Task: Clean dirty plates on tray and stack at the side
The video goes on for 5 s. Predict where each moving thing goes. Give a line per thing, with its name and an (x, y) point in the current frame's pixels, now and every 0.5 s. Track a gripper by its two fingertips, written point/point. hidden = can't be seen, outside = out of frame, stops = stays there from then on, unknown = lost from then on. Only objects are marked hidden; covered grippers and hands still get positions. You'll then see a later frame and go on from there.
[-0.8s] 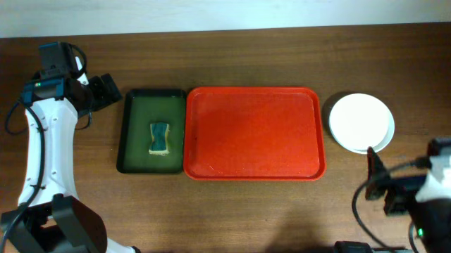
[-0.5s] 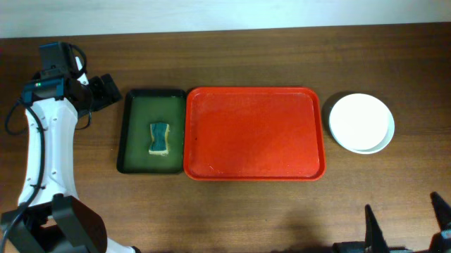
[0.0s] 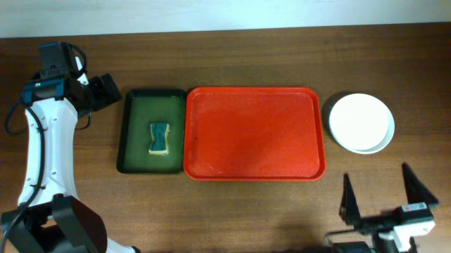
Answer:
robot's left gripper: (81, 110)/(114, 92) (81, 110)/(114, 92) (81, 110)/(114, 92) (81, 110)/(114, 92) (81, 110)/(114, 92) (84, 96)/(123, 80) (68, 116)/(116, 103) (93, 164)/(134, 154) (94, 153)/(136, 155) (111, 165)/(147, 159) (110, 163)/(149, 161)
robot's right gripper: (342, 168)/(397, 158) (316, 147)/(360, 137) (313, 154)/(350, 149) stops

